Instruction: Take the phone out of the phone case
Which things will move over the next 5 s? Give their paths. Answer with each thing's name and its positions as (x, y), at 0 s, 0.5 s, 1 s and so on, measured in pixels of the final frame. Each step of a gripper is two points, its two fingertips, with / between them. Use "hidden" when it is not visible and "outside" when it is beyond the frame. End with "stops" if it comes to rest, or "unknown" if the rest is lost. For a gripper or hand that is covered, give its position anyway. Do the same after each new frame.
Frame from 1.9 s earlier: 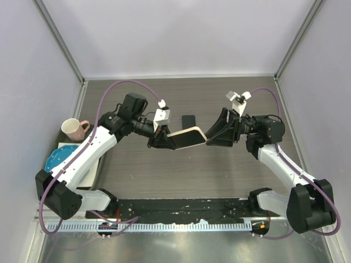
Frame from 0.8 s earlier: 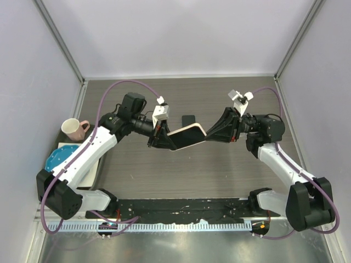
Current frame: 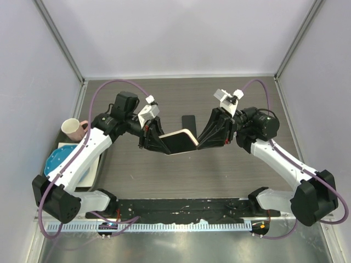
purple phone with black screen: (177, 142) (173, 143) (170, 144) (168, 144) (163, 146) (157, 149) (162, 151) (162, 148) (163, 139) (163, 136) (171, 120)
pale pink phone case: (177, 142) (174, 142) (170, 143) (169, 143) (163, 146) (157, 149) (162, 151) (162, 148) (163, 139) (163, 136) (171, 120)
robot's left gripper: (173, 149)/(172, 151) (172, 150)/(170, 153) (171, 148)/(169, 152) (170, 147)/(169, 151) (169, 148)/(168, 153) (170, 150)/(169, 154) (173, 153)/(172, 156) (173, 148)/(172, 151) (173, 139)/(173, 141) (174, 135)/(174, 137) (181, 118)/(181, 120)
robot's right gripper: (195, 146)/(193, 144) (188, 149)/(186, 147) (184, 148)/(182, 146) (182, 144)/(180, 142) (180, 144)/(178, 142) (172, 135)/(171, 134) (183, 123)/(183, 123) (192, 104)/(194, 98) (189, 138)/(191, 125) (184, 140)/(184, 126) (178, 138)/(178, 124)

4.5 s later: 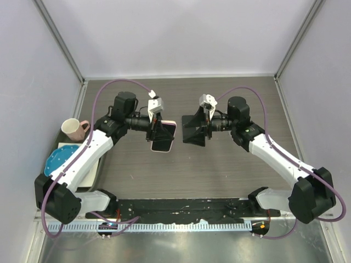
purple phone with black screen: (163, 136) (171, 120) (174, 115) (173, 115) (174, 118) (184, 131) (191, 141) (191, 141) (192, 141) (193, 142) (195, 144)
pale pink phone case: (163, 136) (171, 120) (174, 115) (173, 115) (174, 118) (184, 131) (191, 140) (191, 141) (192, 141) (193, 142) (195, 143)
robot's left gripper: (174, 135)/(174, 137) (181, 118)/(182, 120) (184, 111)/(184, 113) (184, 112)/(184, 113) (182, 108)/(182, 117) (174, 113)/(173, 126) (176, 125)/(171, 136) (180, 132)/(175, 142) (180, 136)/(177, 141) (180, 141)/(180, 141) (184, 148)/(183, 148)
robot's right gripper: (183, 140)/(184, 126) (178, 137)/(177, 124) (168, 134)/(167, 122) (165, 131)/(164, 126) (167, 132)/(166, 130) (182, 144)/(182, 142) (192, 152)/(191, 149) stops

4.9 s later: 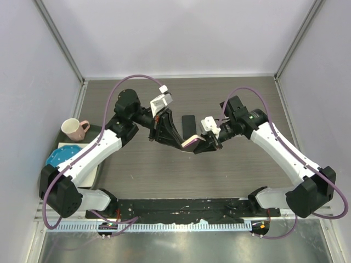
purple phone with black screen: (195, 145) (194, 139) (195, 134) (195, 134) (195, 134) (195, 135) (196, 134) (196, 132) (195, 132) (194, 134) (195, 137)
pale pink phone case: (195, 144) (194, 138) (195, 133) (195, 133) (195, 134) (195, 135) (196, 134) (196, 132) (195, 132) (194, 133) (195, 136)
robot's left gripper: (184, 147)/(183, 147) (185, 148)/(181, 152) (185, 136)/(181, 143) (186, 133)/(182, 141) (184, 134)/(183, 139) (182, 140)/(182, 141) (183, 139)/(178, 149) (180, 128)/(181, 140) (182, 130)/(180, 141) (183, 128)/(182, 139) (184, 136)/(183, 139)
robot's right gripper: (193, 152)/(192, 149) (194, 152)/(192, 148) (194, 143)/(193, 140) (195, 146)/(194, 143) (195, 146)/(194, 143) (195, 146)/(194, 143) (197, 146)/(196, 143) (196, 144)/(195, 141) (195, 144)/(194, 141) (194, 146)/(194, 143) (195, 150)/(194, 147)

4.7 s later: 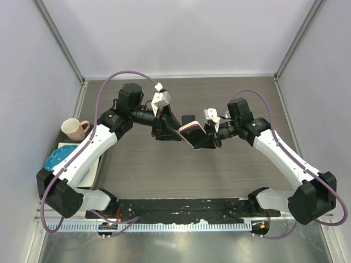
purple phone with black screen: (194, 135) (196, 138) (197, 142) (198, 145) (200, 150) (201, 150) (199, 145) (199, 145) (199, 145) (201, 149) (202, 152)
pale pink phone case: (194, 134) (196, 138) (197, 141) (198, 144) (200, 149) (200, 149) (199, 144) (199, 145) (199, 144) (201, 149) (202, 151)
robot's left gripper: (184, 130)/(182, 138) (184, 139)/(184, 139) (186, 142)/(186, 142) (187, 147)/(187, 148) (192, 154)/(191, 155) (191, 159)/(190, 159) (190, 141)/(187, 148) (190, 136)/(188, 144) (189, 141)/(188, 144) (192, 150)/(192, 150) (192, 155)/(192, 156)
robot's right gripper: (194, 146)/(194, 144) (195, 151)/(194, 148) (196, 153)/(195, 150) (198, 154)/(197, 151) (201, 158)/(200, 155) (201, 156)/(199, 153) (200, 151)/(199, 148) (202, 155)/(201, 152) (201, 154)/(200, 151) (204, 159)/(203, 156) (203, 160)/(202, 157)

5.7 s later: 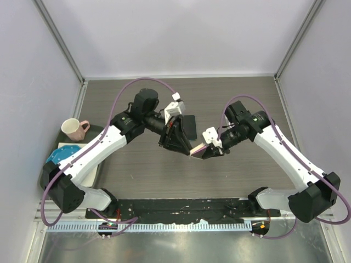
robot's left gripper: (192, 149)/(190, 152) (190, 130)/(190, 138) (191, 130)/(191, 140) (192, 133)/(192, 144) (193, 142)/(193, 146) (195, 148)/(195, 148) (196, 154)/(196, 154) (195, 142)/(193, 151) (192, 140)/(190, 150) (195, 142)/(194, 147) (195, 144)/(195, 144)

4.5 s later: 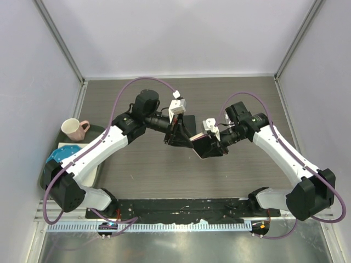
purple phone with black screen: (202, 145) (202, 145) (204, 148) (205, 150) (206, 153) (206, 154) (205, 152) (205, 151) (205, 153) (203, 155) (200, 157)
pale pink phone case: (202, 145) (202, 145) (204, 147) (205, 149) (205, 152) (205, 153) (205, 151) (205, 150) (205, 152) (203, 154) (200, 156)
robot's left gripper: (195, 142)/(194, 146) (195, 143)/(195, 144) (197, 146)/(197, 147) (196, 155)/(195, 156) (197, 160)/(196, 161) (197, 153)/(196, 154) (197, 147)/(196, 148) (194, 143)/(194, 144) (191, 145)/(192, 147) (198, 145)/(199, 146) (194, 147)/(194, 148)
robot's right gripper: (203, 156)/(202, 154) (201, 158)/(200, 156) (202, 161)/(200, 158) (201, 164)/(199, 162) (202, 168)/(200, 165) (204, 164)/(202, 161) (203, 162)/(201, 159) (205, 163)/(203, 160) (206, 166)/(206, 163) (202, 169)/(201, 166) (202, 168)/(201, 165)

